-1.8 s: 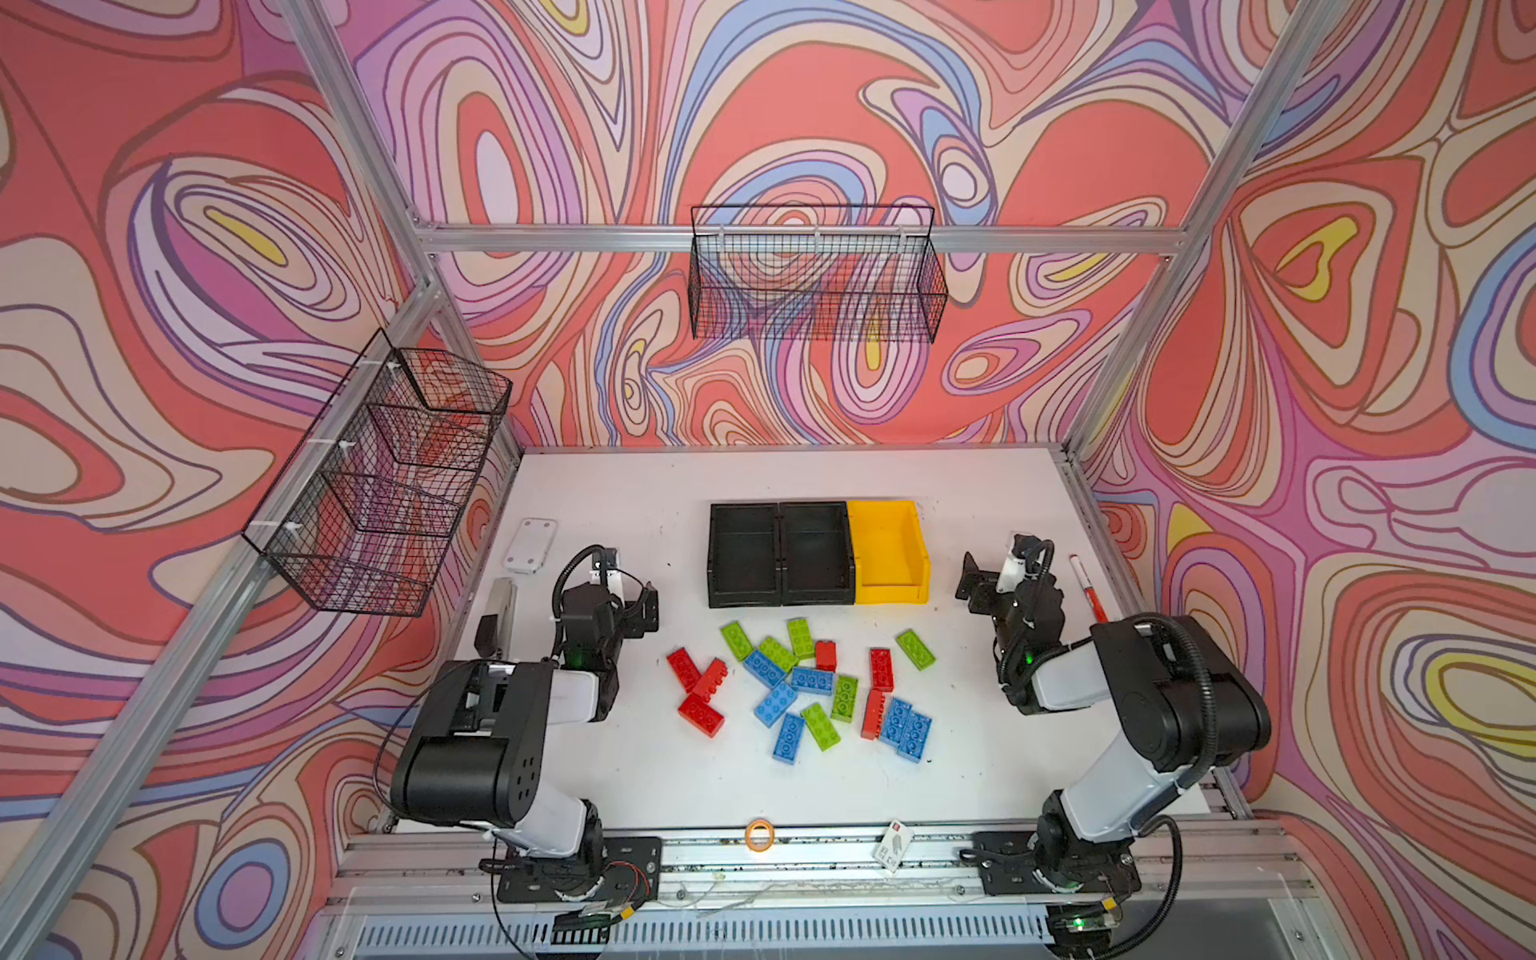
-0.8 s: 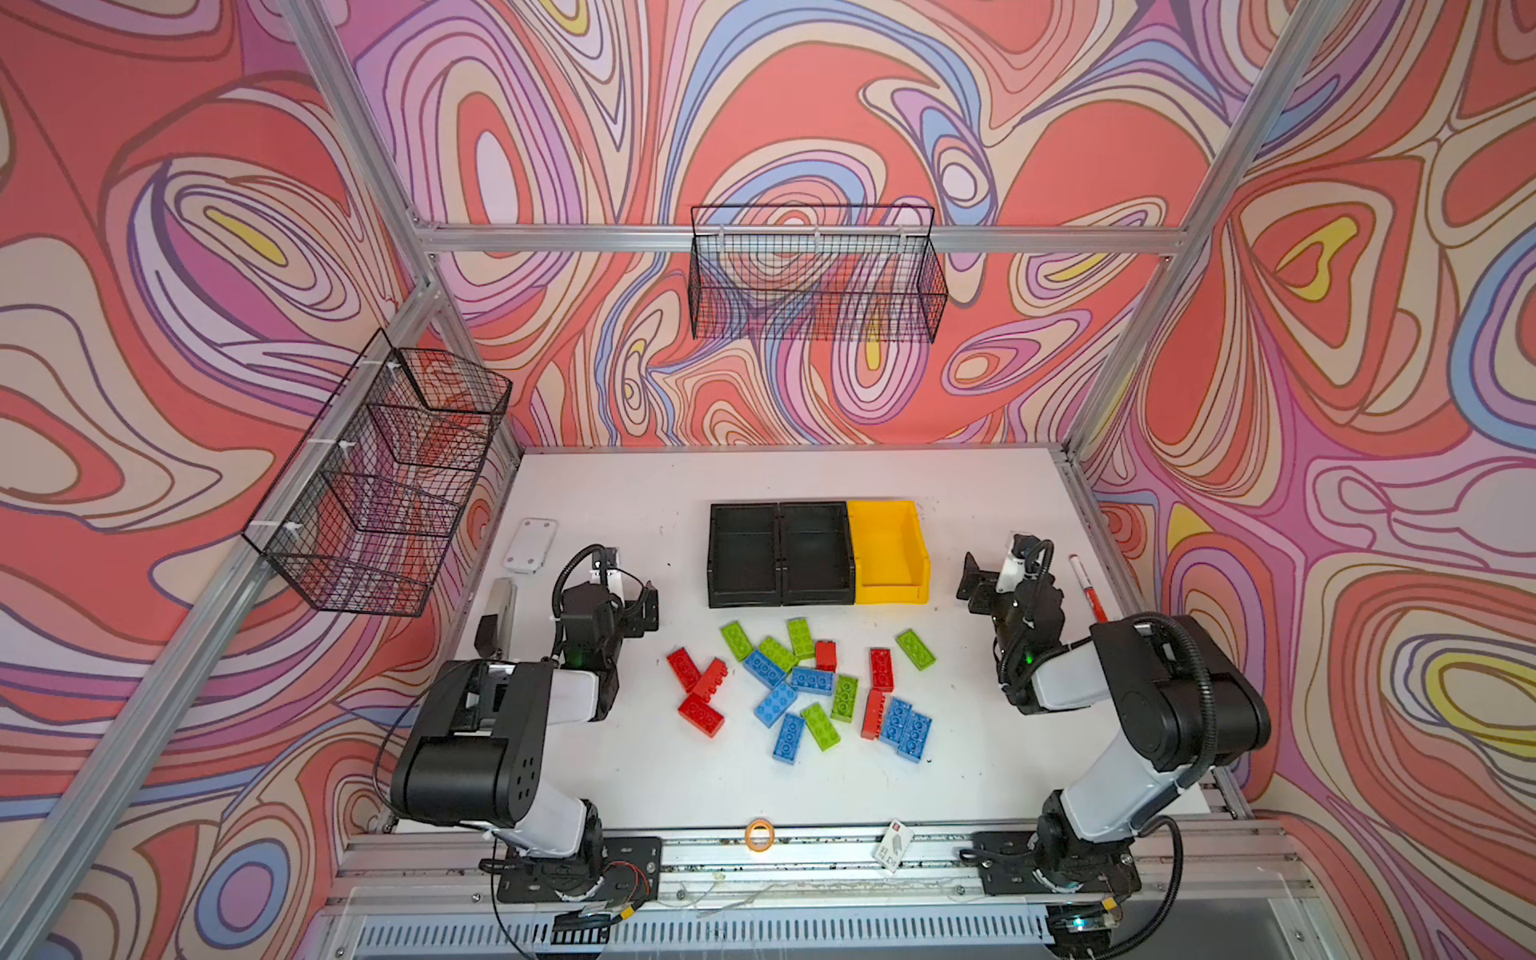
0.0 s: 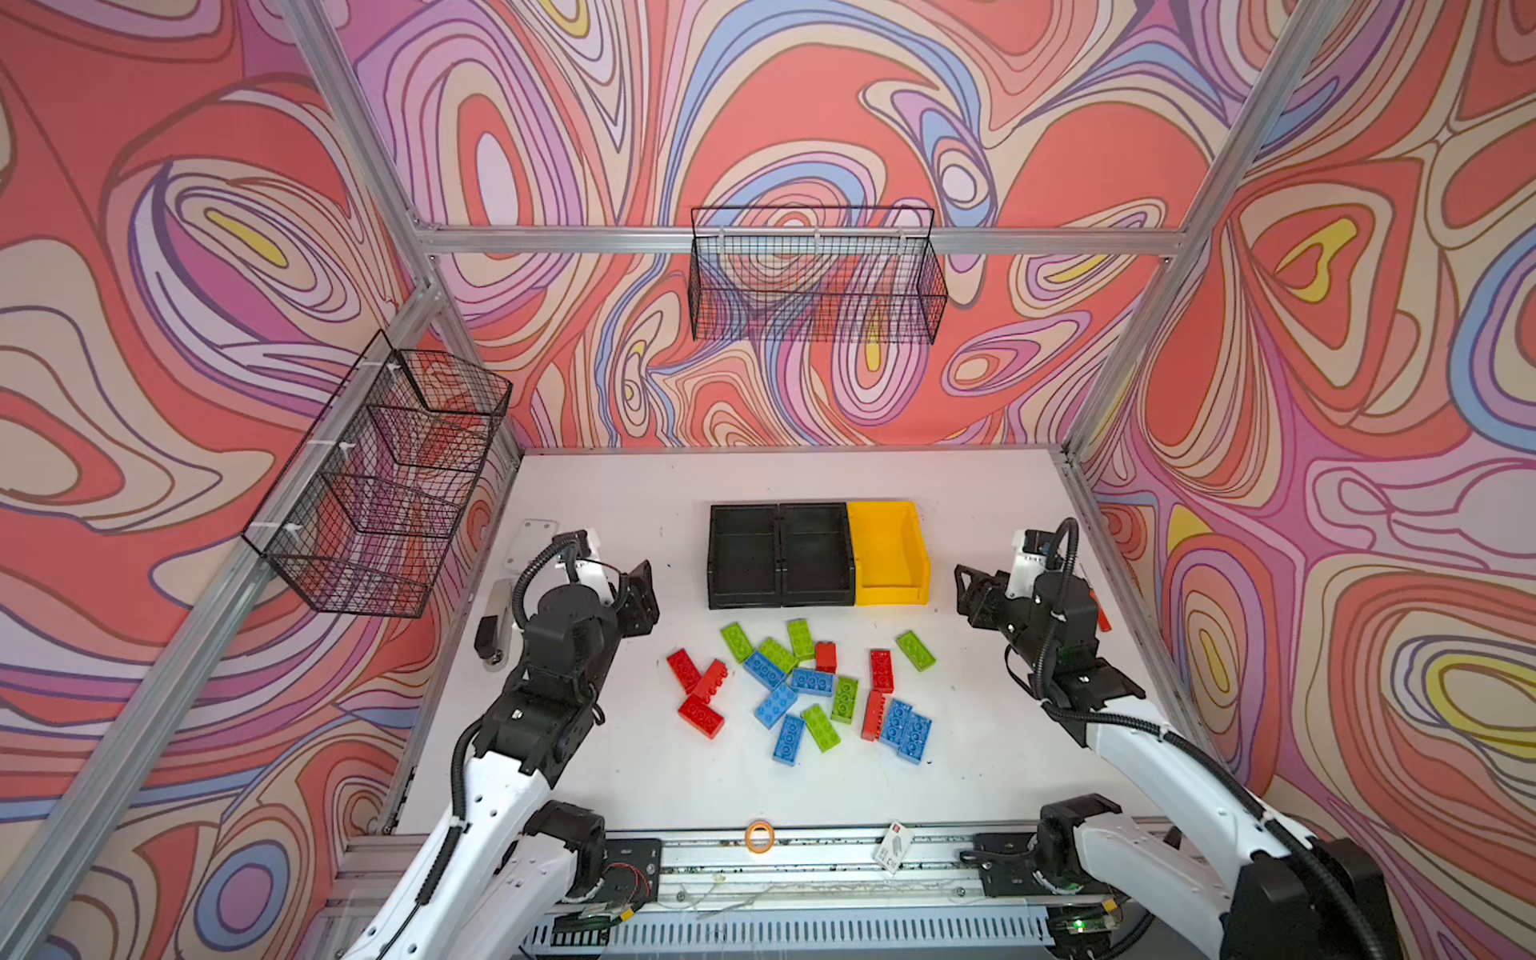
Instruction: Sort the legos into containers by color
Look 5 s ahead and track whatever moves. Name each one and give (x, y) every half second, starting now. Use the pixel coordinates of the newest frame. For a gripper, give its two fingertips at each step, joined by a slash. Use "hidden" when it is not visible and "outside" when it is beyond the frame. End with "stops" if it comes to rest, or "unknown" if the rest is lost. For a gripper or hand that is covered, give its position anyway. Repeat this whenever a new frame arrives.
green lego brick: (914, 648) (914, 648) hidden hidden hidden hidden (876, 571) stops
red lego brick: (684, 667) (684, 667) (684, 667) (684, 667) (684, 667) (684, 667) (684, 667) (684, 667) (684, 667) (682, 656) (679, 631)
left gripper: (593, 566)/(646, 566) (605, 655)/(653, 658) (614, 653)/(660, 658) (617, 650)/(662, 655) (629, 659)/(672, 656) (644, 668)/(683, 657) (658, 676)/(694, 657) (661, 673)/(698, 654) (668, 676)/(698, 659) (671, 665)/(695, 650) (670, 638)/(694, 624)
right gripper: (958, 571)/(1008, 569) (924, 653)/(965, 643) (900, 658)/(936, 641) (905, 655)/(929, 646) (891, 624)/(919, 617) (874, 588)/(908, 585) (861, 553)/(899, 553) (878, 550)/(916, 550) (880, 574)/(918, 574) (854, 598)/(892, 596) (802, 634)/(840, 629)

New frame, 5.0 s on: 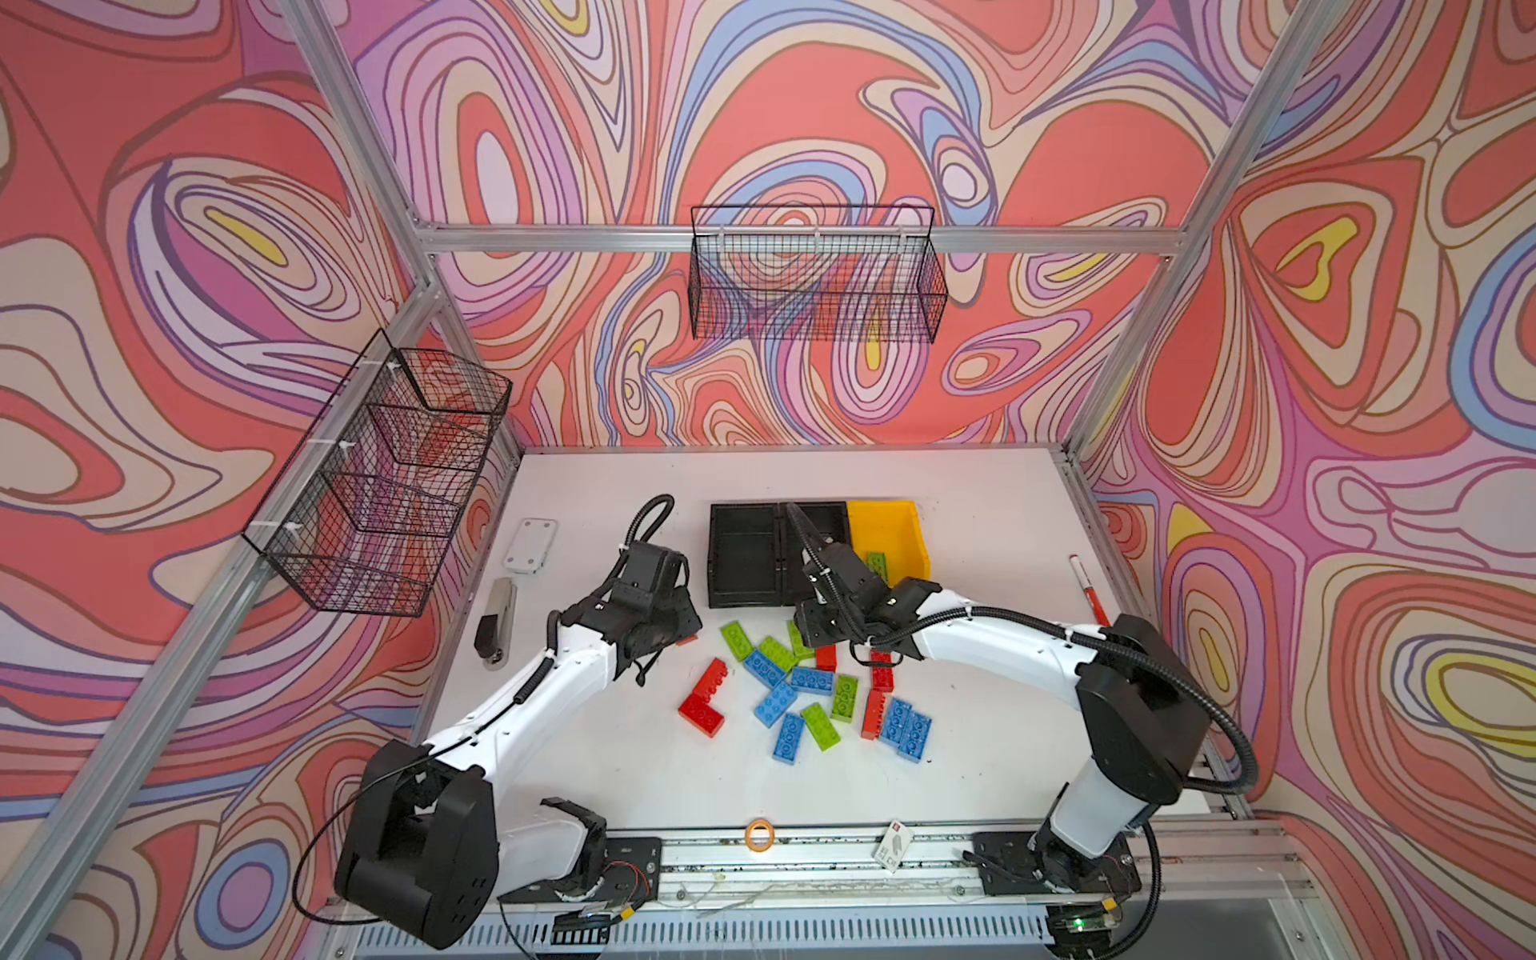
red lego brick: (679, 631) (713, 596) (747, 561) stops
green lego brick: (799, 636) (799, 636) (799, 636) (799, 636) hidden hidden hidden hidden hidden hidden (890, 552)
left gripper: (670, 638)/(694, 624) (697, 596)/(727, 589) (724, 553)/(761, 554) (704, 532)/(745, 534) (658, 601)/(701, 600) (646, 635)/(689, 634) (647, 651)/(690, 653) (658, 656)/(698, 664) (661, 666)/(700, 677) (674, 670)/(709, 685) (689, 670)/(723, 689)
right gripper: (802, 634)/(840, 629) (809, 646)/(848, 640) (817, 658)/(856, 651) (809, 652)/(847, 647) (787, 647)/(824, 642) (785, 647)/(815, 642) (799, 642)/(823, 638) (844, 612)/(868, 609) (880, 568)/(904, 566) (880, 553)/(908, 554) (897, 553)/(936, 555)

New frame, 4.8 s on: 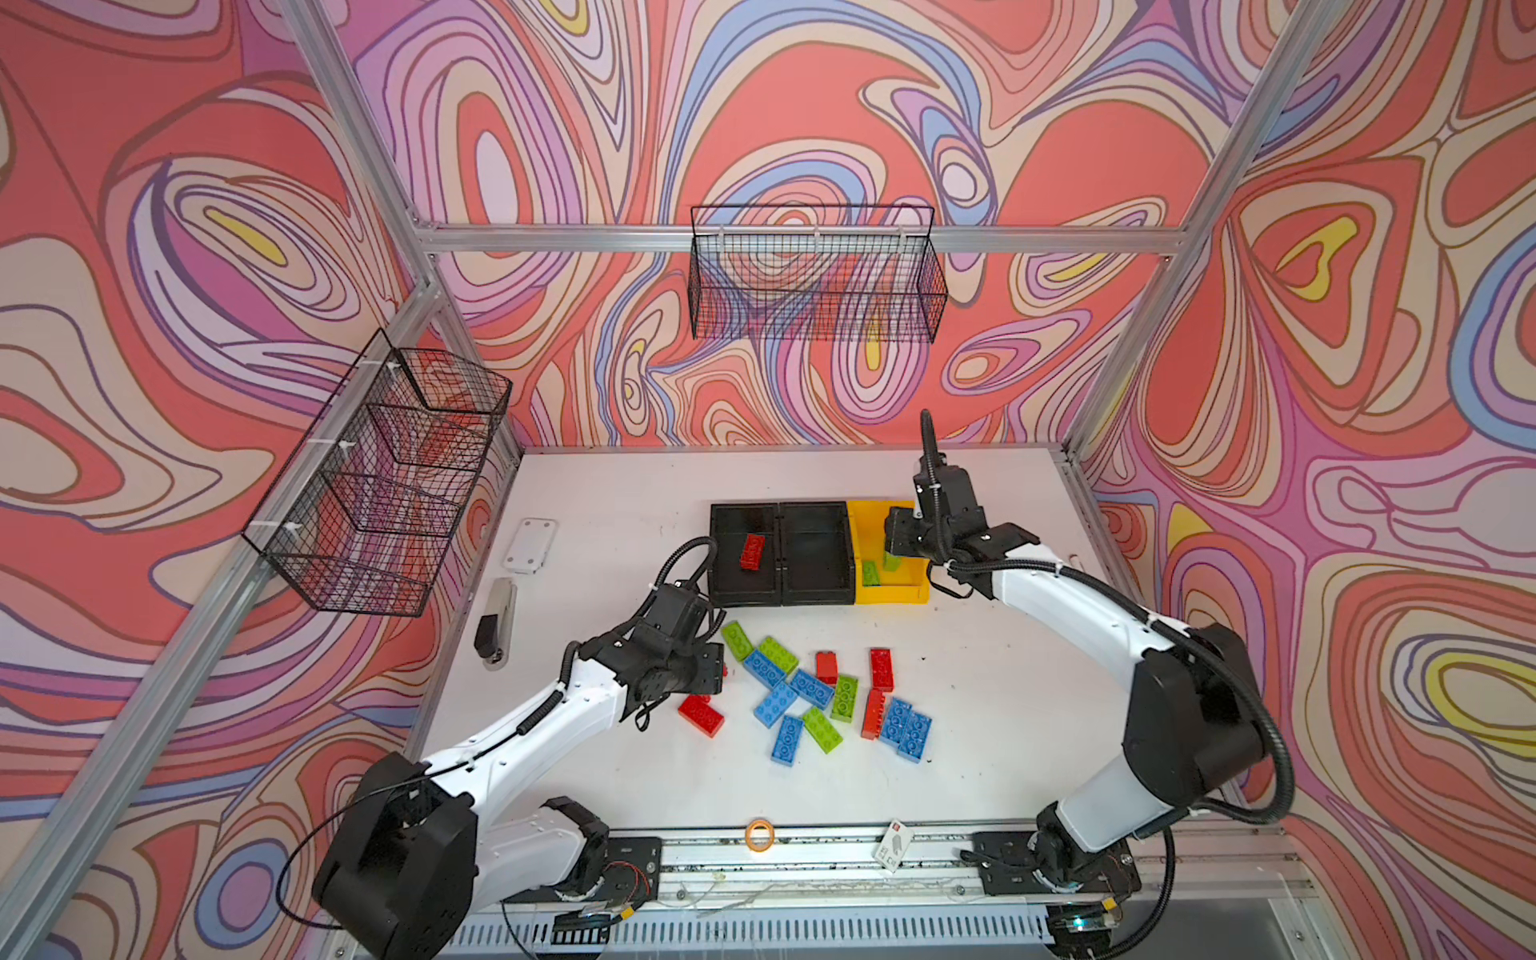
red lego brick: (708, 679) hidden hidden hidden hidden hidden (739, 547) stops
left gripper: (686, 670)/(720, 689) (694, 670)/(727, 689) (698, 674)/(722, 689) (704, 656)/(728, 669) (723, 587)/(747, 596) (730, 547)/(754, 552) (720, 540)/(761, 545) (689, 564)/(727, 569) (685, 567)/(724, 572) stops
right gripper: (886, 542)/(924, 545) (914, 569)/(953, 571) (926, 605)/(965, 607) (935, 632)/(973, 638) (941, 664)/(978, 673) (938, 701)/(972, 715) (914, 722)/(948, 739) (902, 732)/(936, 746) (911, 734)/(942, 746) (919, 736)/(949, 746) (926, 737)/(955, 746)

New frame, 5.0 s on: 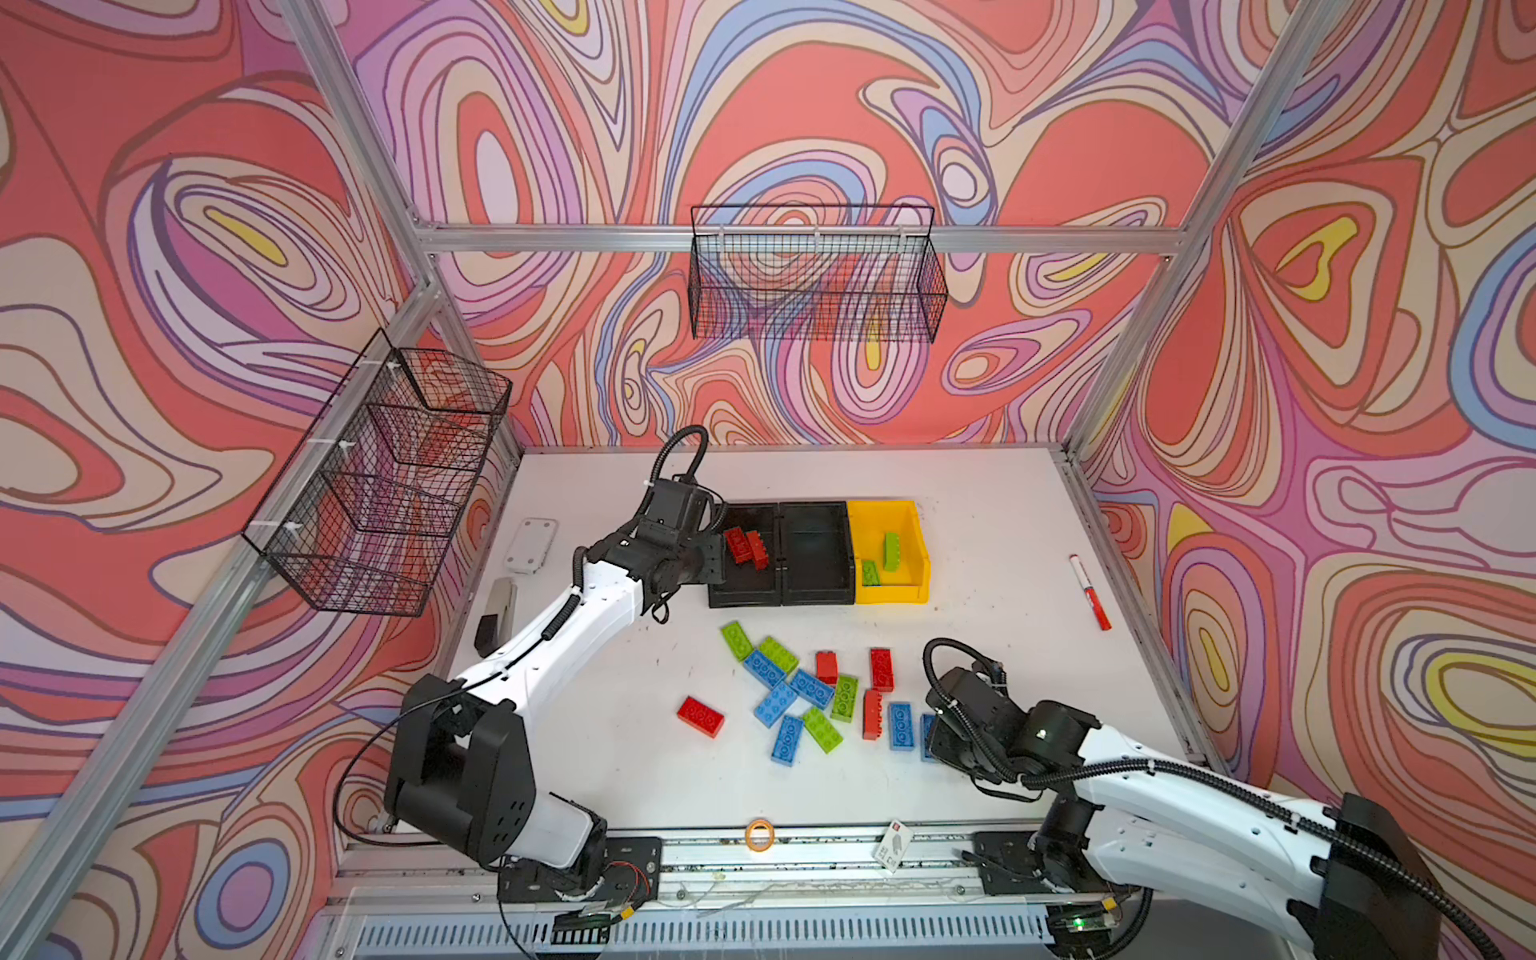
blue lego brick: (931, 737) (931, 737) (931, 737) hidden hidden hidden (806, 556) stops
red lego brick: (701, 715) (701, 715) (701, 715) (701, 715) (701, 715) (701, 715) (701, 715) (701, 715) (702, 709) (706, 681) hidden
left gripper: (679, 571)/(718, 578) (677, 577)/(715, 584) (674, 584)/(713, 591) (674, 587)/(713, 594) (670, 621)/(708, 623) (664, 679)/(701, 665) (674, 720)/(704, 697) (686, 729)/(708, 703) (695, 721)/(712, 697) (701, 691)/(718, 669) (701, 600)/(722, 586)
right gripper: (926, 737)/(955, 746) (917, 721)/(953, 728) (917, 732)/(951, 737) (917, 734)/(945, 737) (886, 656)/(913, 659) (830, 553)/(858, 553) (806, 542)/(842, 542) (842, 563)/(878, 562) (866, 618)/(901, 611) (839, 670)/(871, 655) (814, 713)/(842, 689)

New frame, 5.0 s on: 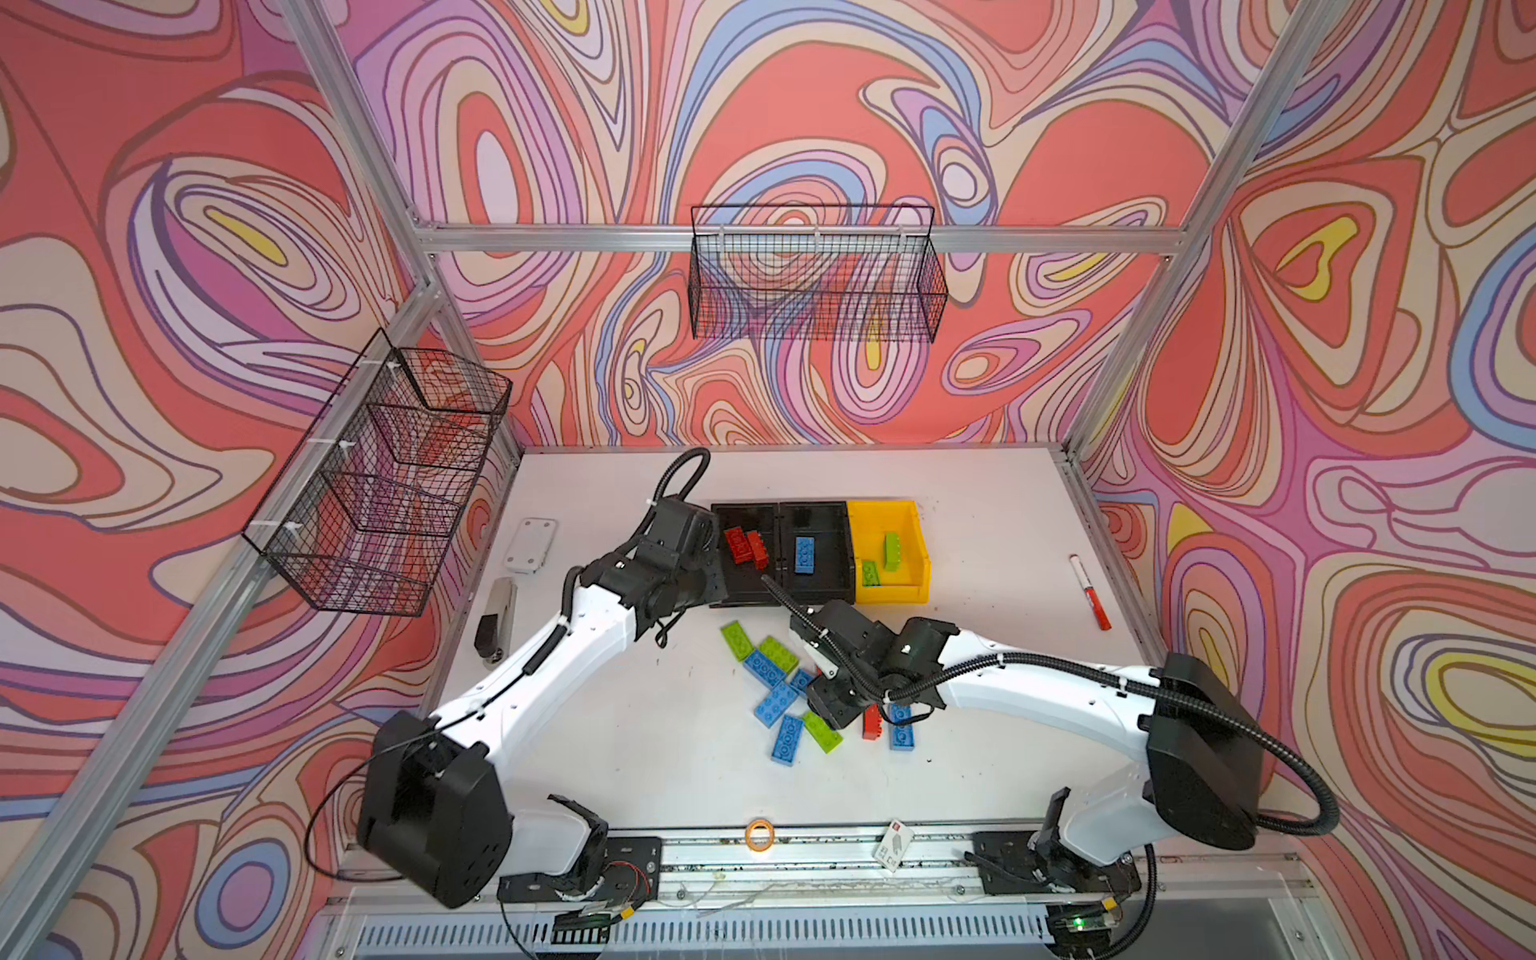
blue lego brick: (811, 689) (811, 689) (811, 689) (811, 689) hidden hidden hidden (823, 655) hidden (823, 557) (828, 557)
left gripper: (701, 600)/(722, 586) (719, 561)/(749, 550) (710, 535)/(743, 526) (661, 592)/(697, 583) (646, 626)/(682, 616) (646, 633)/(682, 623) (645, 634)/(681, 625) (644, 647)/(680, 637) (650, 663)/(686, 651) (678, 659)/(714, 645) (710, 643)/(746, 624)
right gripper: (814, 713)/(842, 689) (810, 716)/(837, 689) (807, 718)/(833, 687) (803, 714)/(829, 683) (795, 707)/(822, 677) (794, 700)/(817, 681) (809, 690)/(831, 673) (816, 665)/(837, 651) (810, 568)/(835, 558) (822, 560)/(855, 551) (869, 554)/(905, 547)

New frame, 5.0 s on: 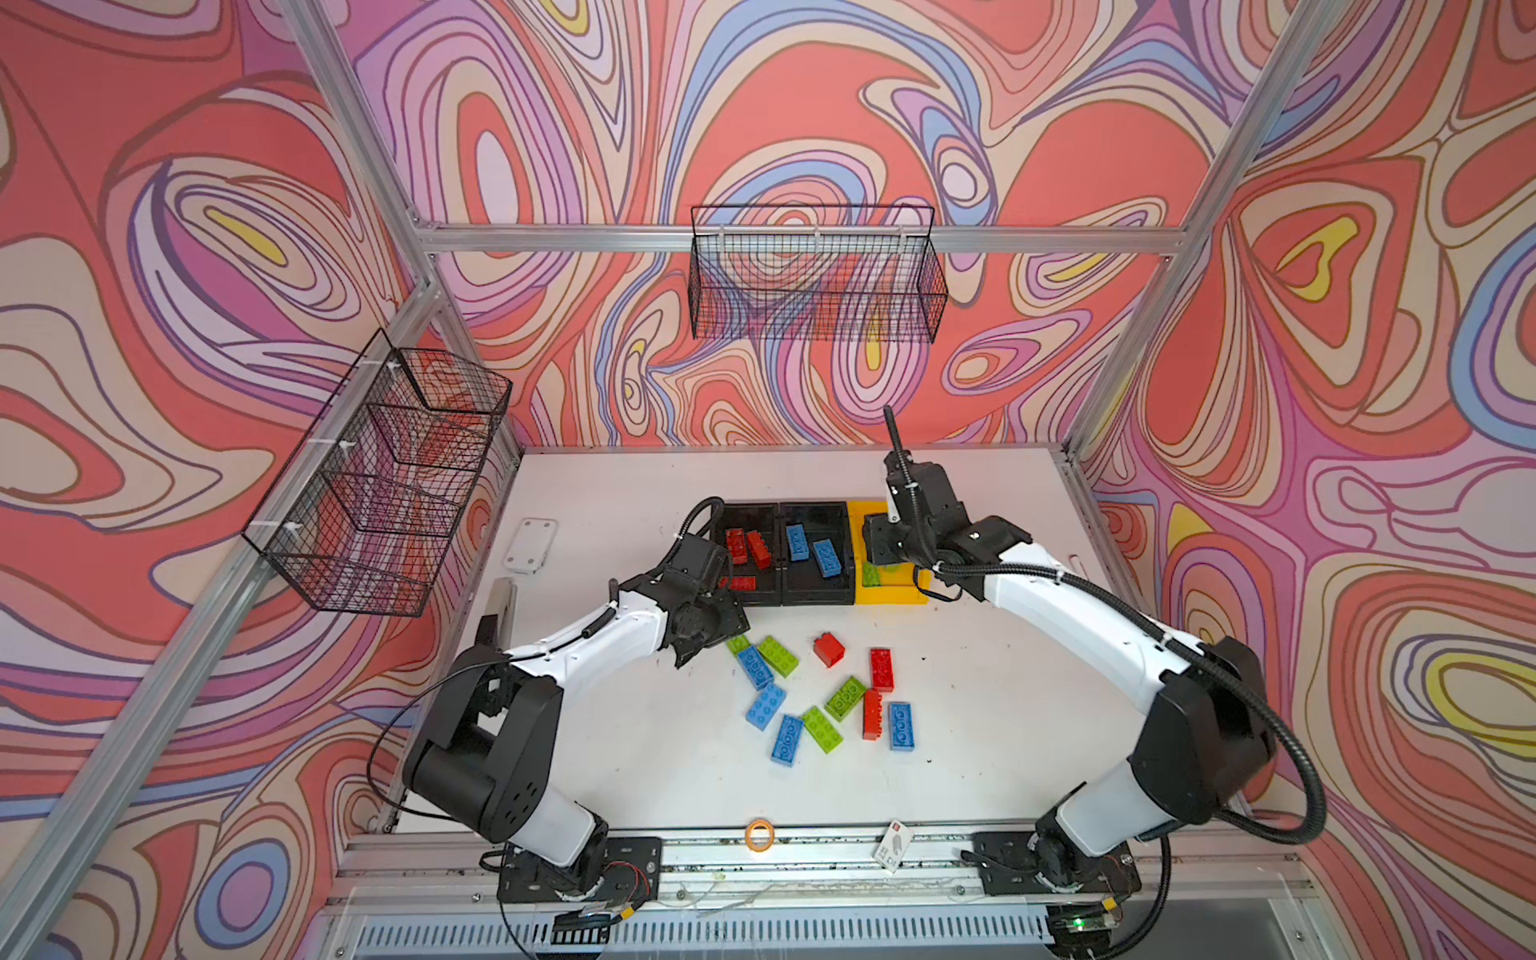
green lego brick: (732, 636) (732, 636) (732, 636) (727, 635) (725, 624) hidden (876, 552) stops
left gripper: (710, 643)/(746, 624) (718, 643)/(756, 619) (718, 643)/(751, 626) (715, 637)/(741, 630) (732, 612)/(758, 606) (828, 538)/(853, 541) (857, 533)/(892, 540) (809, 530)/(847, 535) (717, 565)/(755, 572) (703, 578)/(742, 586) (694, 583)/(732, 590)
right gripper: (869, 554)/(905, 547) (890, 578)/(926, 574) (914, 581)/(950, 581) (917, 584)/(953, 584) (920, 591)/(956, 592) (935, 619)/(971, 623) (932, 648)/(968, 654) (908, 701)/(946, 706) (883, 739)/(921, 741) (886, 732)/(914, 734) (886, 722)/(912, 725)

